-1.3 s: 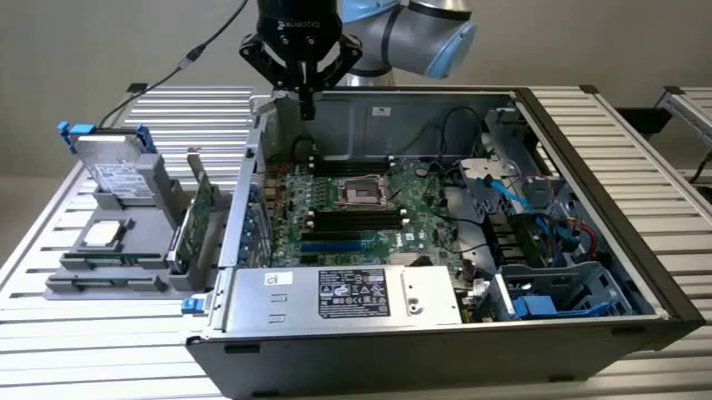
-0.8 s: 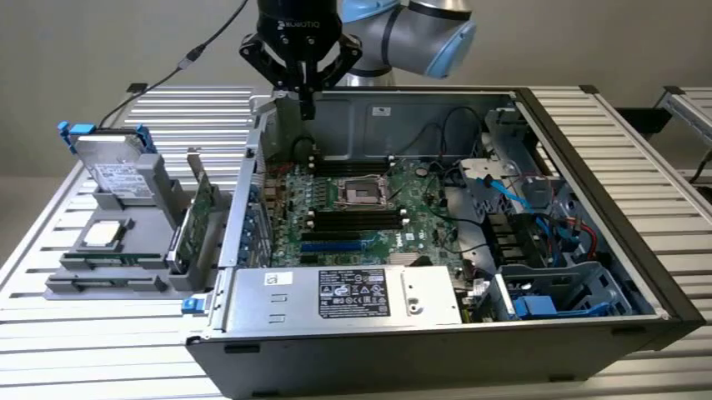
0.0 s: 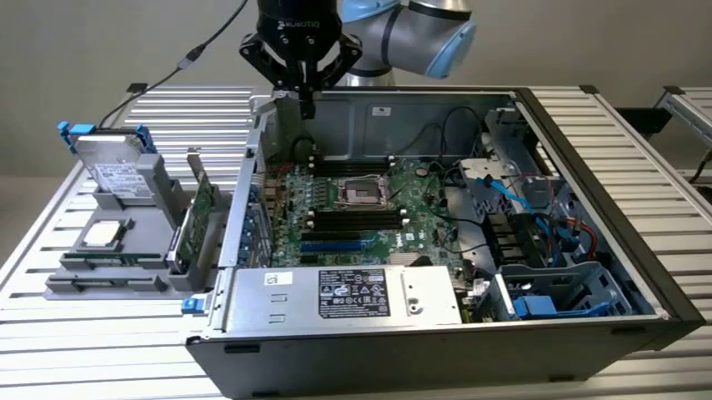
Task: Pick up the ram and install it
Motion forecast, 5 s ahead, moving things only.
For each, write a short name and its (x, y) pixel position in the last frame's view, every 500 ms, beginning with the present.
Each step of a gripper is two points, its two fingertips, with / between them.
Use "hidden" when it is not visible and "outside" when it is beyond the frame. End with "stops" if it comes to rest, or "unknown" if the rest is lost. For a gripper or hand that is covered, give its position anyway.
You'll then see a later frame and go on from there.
gripper: (308, 113)/(308, 113) (295, 113)/(295, 113) (277, 114)/(277, 114) (259, 114)/(258, 114) (244, 115)/(244, 115) (233, 115)/(233, 115) (225, 116)/(225, 116) (217, 117)/(217, 117) (204, 118)/(204, 118) (186, 120)/(186, 120) (169, 123)/(169, 123)

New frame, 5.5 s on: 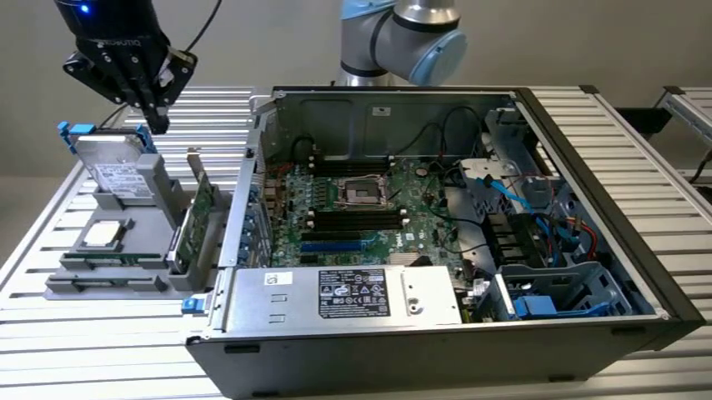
gripper: (161, 128)/(161, 128) (155, 133)/(155, 133) (151, 139)/(151, 139) (146, 144)/(146, 144) (142, 149)/(141, 149) (135, 153)/(134, 153) (126, 157)/(126, 157) (118, 160)/(118, 160) (112, 163)/(112, 163) (107, 167)/(107, 167) (102, 169)/(102, 169)

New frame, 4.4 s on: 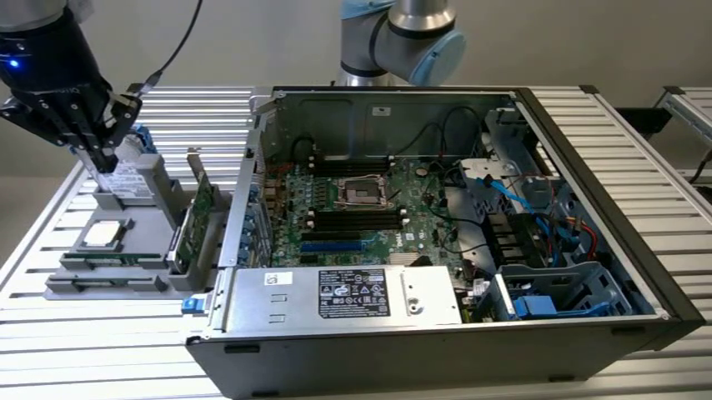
gripper: (108, 166)/(108, 166) (102, 169)/(102, 169) (102, 169)/(102, 169) (102, 169)/(102, 169) (102, 169)/(102, 169) (100, 169)/(100, 169) (95, 170)/(95, 170) (94, 170)/(94, 170) stops

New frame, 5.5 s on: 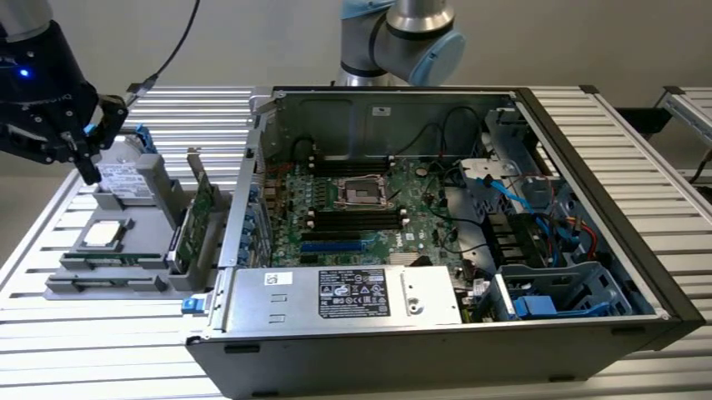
gripper: (92, 177)/(92, 177) (92, 179)/(92, 179) (93, 181)/(92, 181) (93, 183)/(93, 183) (94, 185)/(94, 185) (95, 187)/(95, 187) (96, 189)/(96, 189) (97, 191)/(97, 191) stops

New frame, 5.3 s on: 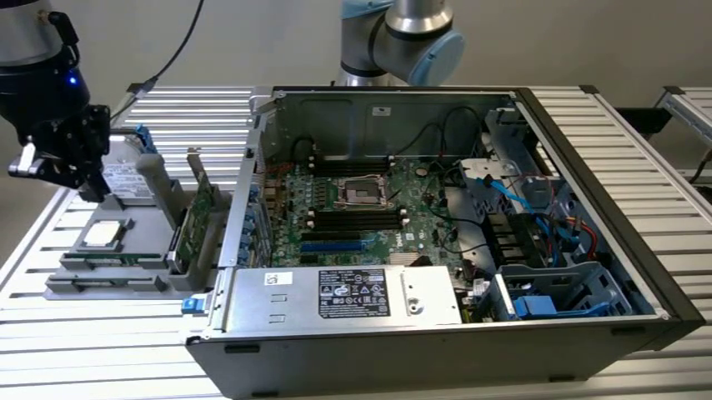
gripper: (97, 195)/(96, 196) (99, 190)/(90, 202) (96, 195)/(84, 211) (93, 204)/(81, 220) (92, 214)/(80, 230) (91, 223)/(79, 240) (91, 231)/(80, 248) (92, 238)/(81, 255) (93, 244)/(83, 262) (94, 251)/(85, 268) (96, 256)/(88, 274)

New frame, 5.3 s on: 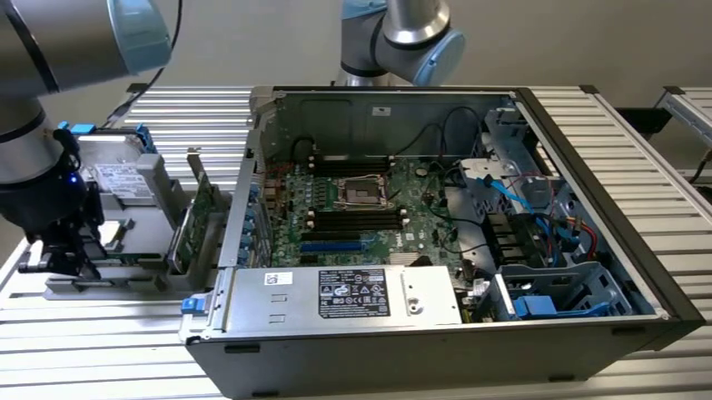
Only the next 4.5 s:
gripper: (98, 259)/(90, 276) (101, 263)/(94, 280) (104, 267)/(97, 284) (108, 270)/(102, 288) (113, 273)/(107, 290) stops

